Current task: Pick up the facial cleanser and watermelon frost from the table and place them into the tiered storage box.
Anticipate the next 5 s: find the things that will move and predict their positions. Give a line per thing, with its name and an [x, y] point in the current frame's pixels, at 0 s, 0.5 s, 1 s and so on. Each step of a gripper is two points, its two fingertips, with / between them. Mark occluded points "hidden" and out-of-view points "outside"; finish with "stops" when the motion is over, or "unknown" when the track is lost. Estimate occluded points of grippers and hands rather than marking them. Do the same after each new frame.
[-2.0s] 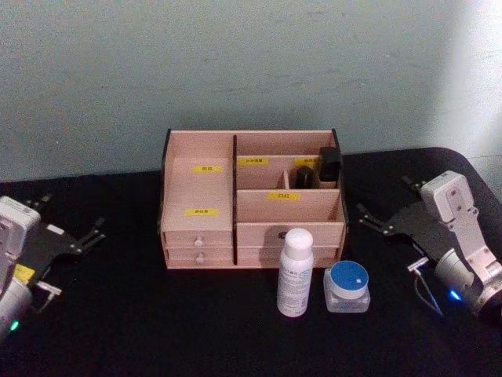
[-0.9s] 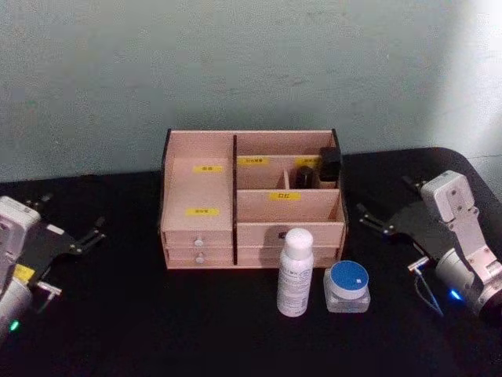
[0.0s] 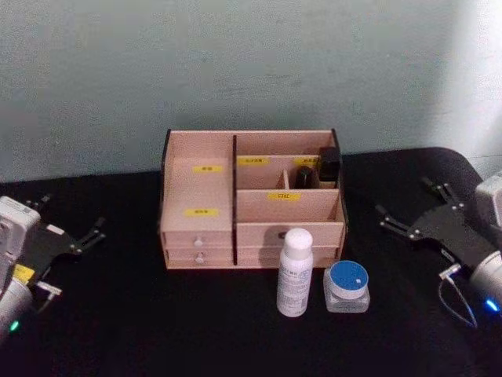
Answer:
white spray bottle: [296, 273] [296, 273] [296, 273] [296, 273] [296, 273] [296, 273] [296, 273] [296, 273] [296, 273] [296, 272] [296, 253]
robot's right gripper: [381, 209]/[424, 182] [364, 256]/[400, 218] [339, 301]/[366, 255] [312, 308]/[336, 263] [292, 297]/[318, 255] [282, 282]/[310, 244] [279, 285]/[306, 247] [280, 285]/[307, 247] [282, 280]/[304, 249] [284, 276]/[301, 253] [284, 278]/[300, 255]

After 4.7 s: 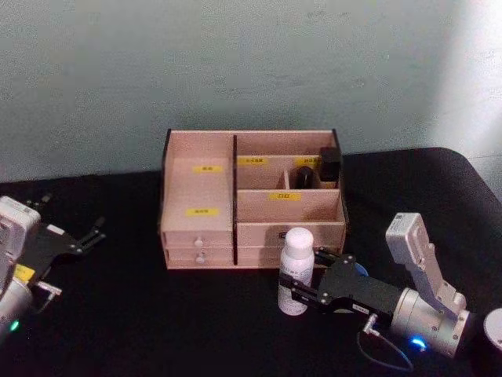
white spray bottle: [296, 272] [295, 237] [293, 202] [292, 167] [289, 147] [282, 141] [275, 141] [271, 147] [271, 157] [271, 163] [268, 166]
robot's right gripper: [284, 276]/[301, 253] [282, 276]/[297, 252] [281, 227]/[298, 205] [279, 169]/[298, 150] [275, 149]/[295, 131] [269, 143]/[289, 125] [262, 141]/[281, 125] [258, 147]/[276, 131] [258, 158]/[277, 143] [259, 164]/[277, 148] [259, 163]/[277, 147]

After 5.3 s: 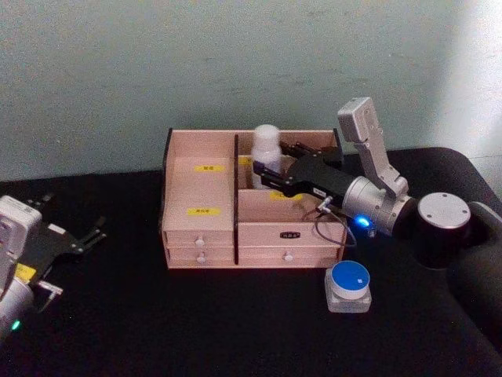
robot's right gripper: [257, 164]/[278, 146] [253, 169]/[284, 142] [260, 160]/[292, 133] [288, 171]/[320, 142] [318, 220]/[347, 186] [337, 260]/[365, 223] [341, 281]/[369, 245] [339, 289]/[367, 255] [339, 293]/[366, 260] [337, 297]/[364, 265] [337, 295]/[363, 264]

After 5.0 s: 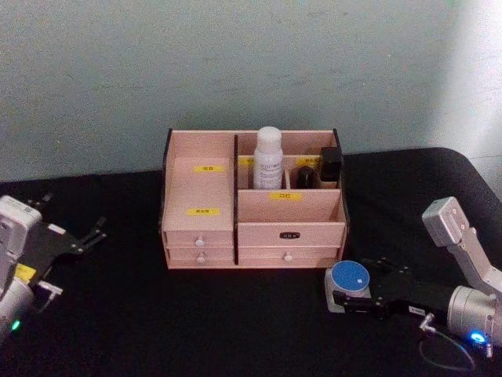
clear jar with blue lid: [347, 287] [347, 287] [347, 287] [348, 287] [348, 287] [348, 286] [346, 287] [335, 283] [302, 257] [268, 230] [241, 211]
robot's right gripper: [337, 295]/[363, 264] [334, 293]/[362, 262] [335, 292]/[362, 261] [335, 292]/[362, 262] [336, 290]/[360, 263] [338, 287]/[357, 265] [338, 287]/[357, 265] [329, 289]/[346, 264] [295, 263]/[311, 235] [257, 230]/[273, 200] [229, 214]/[245, 186]

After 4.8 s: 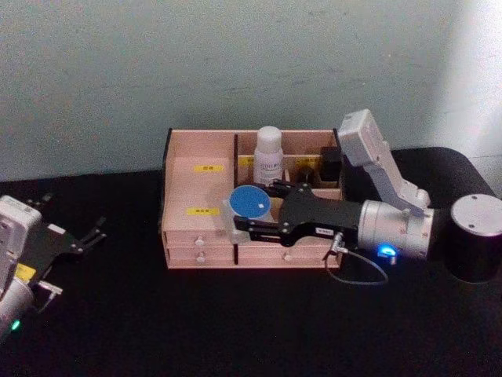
clear jar with blue lid: [248, 214] [232, 205] [218, 196] [212, 189] [208, 188] [207, 190] stops
robot's right gripper: [238, 220]/[254, 190] [217, 207]/[233, 180] [206, 198]/[224, 173] [200, 189]/[218, 166] [196, 187]/[215, 166] [196, 190]/[215, 170] [196, 190]/[215, 169] [193, 195]/[219, 166] [194, 187]/[220, 156] [230, 200]/[255, 166] [302, 202]/[332, 172]

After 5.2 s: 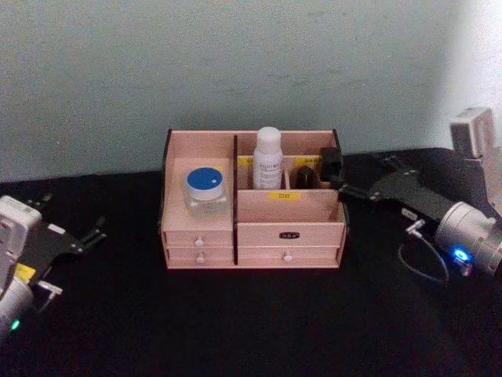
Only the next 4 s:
robot's right gripper: [337, 178]/[375, 155] [381, 175]/[430, 162] [371, 197]/[418, 184] stops

